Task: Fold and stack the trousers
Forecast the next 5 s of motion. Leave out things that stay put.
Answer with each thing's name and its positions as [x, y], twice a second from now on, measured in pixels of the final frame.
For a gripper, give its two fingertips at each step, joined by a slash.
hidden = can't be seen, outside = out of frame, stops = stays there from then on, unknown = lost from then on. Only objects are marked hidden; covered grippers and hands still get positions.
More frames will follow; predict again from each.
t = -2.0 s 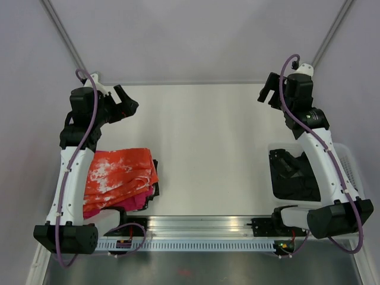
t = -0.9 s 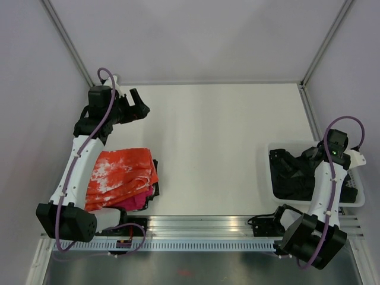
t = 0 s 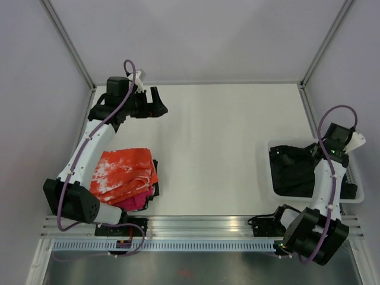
black trousers: [308, 172] [300, 96] [242, 126] [239, 141] [239, 144] [240, 144] [235, 134] [200, 108] [196, 122] [189, 118] [193, 122]
white plastic basket: [313, 171] [313, 169] [312, 166] stops
robot's left gripper: [150, 111]/[167, 110] [151, 102]/[169, 102] [136, 99]/[155, 97] [152, 116]/[168, 115] [165, 132]/[180, 128] [173, 133]/[184, 130] [176, 114]/[178, 113] [125, 84]/[126, 83] [110, 96]/[111, 95] [105, 78]/[106, 77] [111, 109]/[112, 107]
robot's right gripper: [320, 154]/[320, 154] [285, 21]/[285, 21] [184, 65]/[184, 65] [203, 85]/[219, 87] [296, 130]/[313, 146] [295, 158]/[304, 171] [315, 115]/[315, 115] [241, 65]/[241, 65] [234, 104]/[234, 104] [245, 55]/[245, 55] [253, 70]/[253, 70]

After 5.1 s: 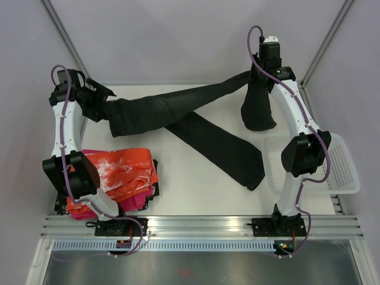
black trousers: [195, 125] [201, 130] [202, 132] [202, 130] [196, 118] [187, 105] [181, 123] [184, 127] [180, 132] [178, 130] [181, 118]
robot's left gripper: [107, 114]/[115, 96] [129, 129]/[139, 113] [133, 150]/[145, 137] [149, 141]/[150, 139] [136, 71]/[136, 71] [121, 72]/[121, 72] [99, 94]/[99, 94] [94, 92]/[94, 92] [99, 91]/[99, 91] [96, 102]/[96, 102] [106, 116]/[106, 116]
robot's right gripper: [255, 74]/[255, 74] [247, 89]/[247, 89] [246, 98]/[246, 98] [247, 99]/[247, 99] [255, 69]/[255, 69] [267, 42]/[267, 42] [240, 90]/[240, 90] [226, 107]/[226, 107] [216, 148]/[216, 148] [214, 149]/[214, 149] [234, 117]/[234, 117]

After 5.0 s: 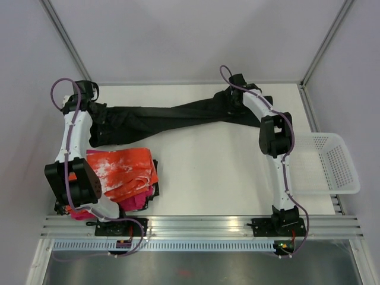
black trousers: [181, 118] [178, 107] [181, 97] [180, 99] [179, 102] [179, 102] [179, 102] [179, 102] [181, 108] [187, 126] [187, 126]
robot's left gripper: [105, 116]/[105, 116] [101, 97]/[101, 97] [101, 78]/[101, 78] [101, 79]/[101, 79] [94, 84]/[97, 69] [107, 107]/[111, 92] [111, 119]/[115, 107] [112, 114]/[115, 106] [111, 113]/[111, 113] [105, 129]/[113, 114] [89, 107]/[98, 90]
robot's right gripper: [233, 117]/[233, 117] [245, 84]/[245, 84] [240, 77]/[240, 77] [227, 82]/[228, 82] [233, 97]/[250, 99] [250, 107]/[264, 112] [249, 112]/[262, 117] [251, 114]/[260, 117] [260, 122]/[260, 122] [259, 121]/[274, 123] [245, 103]/[261, 104]

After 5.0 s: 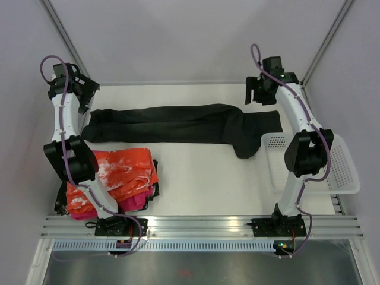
black trousers: [187, 126] [187, 126] [187, 126] [187, 124] [187, 121] [177, 111] [176, 107] [177, 109] stops
robot's left gripper: [89, 107]/[98, 90] [98, 115]/[108, 100] [100, 116]/[111, 102] [107, 123]/[118, 110] [111, 102]/[111, 102] [106, 80]/[106, 80] [107, 71]/[107, 71] [109, 74]/[109, 74] [110, 74]/[110, 74] [110, 75]/[110, 75] [108, 79]/[108, 79]
robot's right gripper: [245, 103]/[261, 104] [231, 134]/[246, 130] [234, 148]/[248, 144] [242, 135]/[242, 135] [255, 107]/[255, 107] [273, 75]/[273, 75] [272, 89]/[281, 83] [266, 88]/[285, 87] [266, 93]/[279, 102] [271, 93]/[272, 94] [288, 84]/[288, 84]

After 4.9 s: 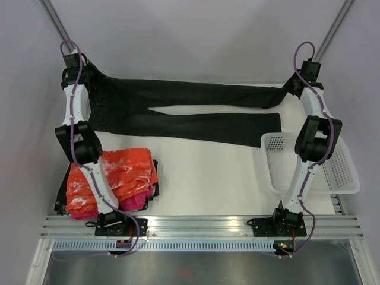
black trousers: [179, 109] [181, 109] [184, 118] [186, 121] [186, 124] [186, 126] [186, 126] [187, 126] [189, 119] [191, 109] [191, 109]
white plastic basket: [311, 163] [311, 163] [311, 163] [311, 163] [312, 166] [314, 173] stops
robot's left gripper: [108, 78]/[108, 78] [107, 84]/[107, 84] [103, 94]/[103, 94] [104, 113]/[104, 113] [100, 126]/[100, 126] [92, 129]/[102, 117] [96, 94]/[104, 86] [110, 118]/[115, 114] [122, 124]/[122, 124] [131, 110]/[131, 110] [109, 80]/[119, 71]
robot's right gripper: [286, 88]/[286, 88] [288, 78]/[288, 78] [287, 98]/[287, 98] [282, 123]/[282, 123] [283, 131]/[283, 131] [276, 121]/[290, 124] [268, 111]/[272, 112] [262, 136]/[264, 136] [265, 125]/[265, 125] [263, 110]/[266, 111] [277, 93]/[292, 98]

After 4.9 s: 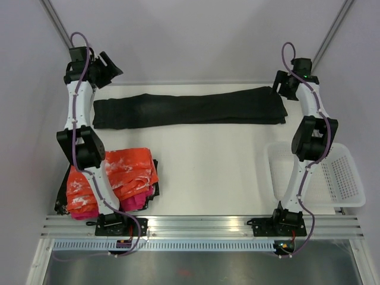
black trousers: [191, 109] [191, 109] [191, 109] [191, 109] [172, 108] [163, 109] [160, 110] [156, 110] stops
robot's left gripper: [112, 82]/[122, 73] [107, 94]/[117, 85] [103, 102]/[114, 94] [98, 111]/[109, 103] [100, 112]/[111, 104] [99, 111]/[109, 102] [97, 111]/[106, 102] [98, 110]/[107, 101] [100, 114]/[108, 105] [100, 114]/[108, 105] [122, 107]/[131, 99]
robot's right gripper: [272, 94]/[287, 98] [274, 109]/[288, 114] [279, 112]/[279, 112] [277, 110]/[277, 110] [232, 77]/[232, 77] [185, 94]/[185, 94] [174, 103]/[174, 103] [168, 104]/[168, 104] [158, 96]/[158, 96] [149, 111]/[160, 109] [188, 80]/[201, 82]

